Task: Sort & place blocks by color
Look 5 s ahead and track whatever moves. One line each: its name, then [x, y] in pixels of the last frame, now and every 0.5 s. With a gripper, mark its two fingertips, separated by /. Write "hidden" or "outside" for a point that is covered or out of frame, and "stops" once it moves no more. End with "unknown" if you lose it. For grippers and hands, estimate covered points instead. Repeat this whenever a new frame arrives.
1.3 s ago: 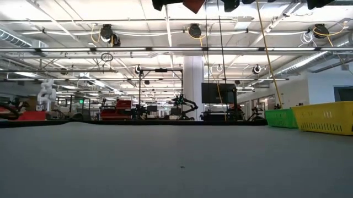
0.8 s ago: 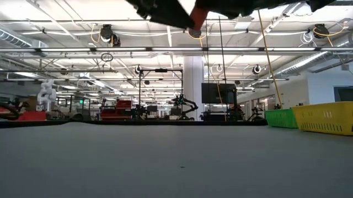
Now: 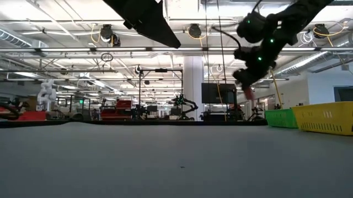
robot's left gripper: [174, 45]/[179, 46] [175, 44]/[179, 45] [174, 43]/[180, 43] [172, 45]/[177, 46] [157, 58]/[156, 50] [1, 90]/outside outside outside outside outside [97, 76]/[95, 73]
robot's right gripper: [242, 86]/[243, 85] [273, 93]/[274, 92] [274, 95]/[280, 91] [238, 91]/[243, 93] [215, 57]/[216, 64] [220, 45]/[217, 55] [225, 35]/[219, 48] [226, 32]/[219, 44] [226, 31]/[219, 43] [224, 28]/[218, 41] [217, 18]/[213, 32]

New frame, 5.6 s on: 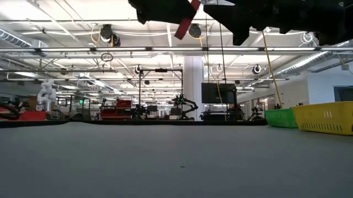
long red block: [188, 19] [193, 25] [197, 19] [198, 19] [196, 26] [195, 34] [199, 50] [299, 46] hidden hidden hidden
robot's left gripper: [190, 22]/[194, 15] [196, 29]/[200, 22] [202, 16]/[206, 7] [202, 16]/[207, 6] [202, 17]/[206, 8] [192, 32]/[197, 25] [179, 45]/[185, 35] [172, 52]/[177, 45] [174, 49]/[178, 45] [172, 31]/[177, 23] [172, 28]/[176, 19]
robot's right gripper: outside/[205, 10] outside/[197, 5] outside/[194, 18] [195, 2]/[194, 17] [195, 6]/[194, 14] [195, 18]/[194, 25] [196, 33]/[195, 39] [261, 20]/[252, 37] outside outside outside

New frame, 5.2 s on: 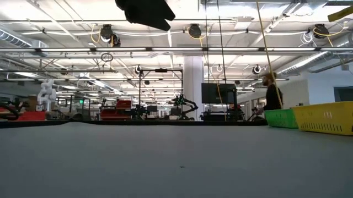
robot's left gripper: [170, 28]/[174, 18] [169, 29]/[172, 19] [172, 28]/[177, 16] [186, 7]/outside [178, 21]/[180, 13] [125, 28]/[124, 27] [98, 41]/[98, 40] [90, 45]/[90, 45] [90, 48]/[90, 48] [90, 53]/[90, 53] [90, 68]/[90, 68]
robot's right gripper: outside outside [324, 5]/[311, 28] outside/[243, 1] [257, 11]/[256, 14] [273, 33]/[273, 33] [285, 39]/[285, 39] [297, 32]/[297, 32] [286, 40]/[286, 40] [283, 52]/[283, 52] [282, 61]/[282, 61]

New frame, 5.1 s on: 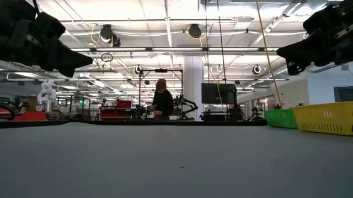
robot's left gripper: [92, 61]/[92, 61] [85, 51]/[85, 51] [84, 49]/[84, 49] stops

